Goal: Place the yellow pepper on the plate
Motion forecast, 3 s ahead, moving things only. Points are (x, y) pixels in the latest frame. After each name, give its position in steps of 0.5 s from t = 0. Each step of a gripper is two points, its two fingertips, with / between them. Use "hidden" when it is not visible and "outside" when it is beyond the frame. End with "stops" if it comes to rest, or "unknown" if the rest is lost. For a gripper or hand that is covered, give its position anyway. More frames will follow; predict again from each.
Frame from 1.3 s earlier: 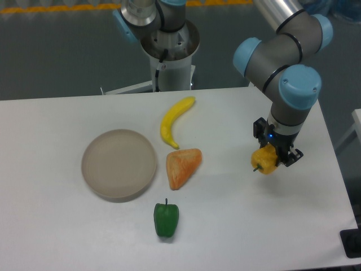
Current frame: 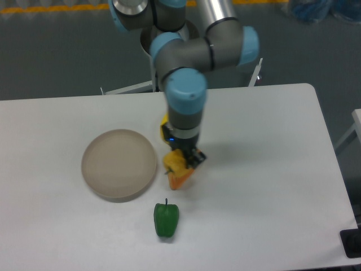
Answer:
yellow bell pepper: (177, 161) (154, 159) (132, 157) (121, 155) stops
black robot gripper: (171, 153)/(188, 168) (149, 151)/(164, 167) (127, 149)/(140, 166) (132, 149)/(147, 167) (171, 149)/(191, 170) (211, 149)/(235, 172) (236, 150)/(261, 174)

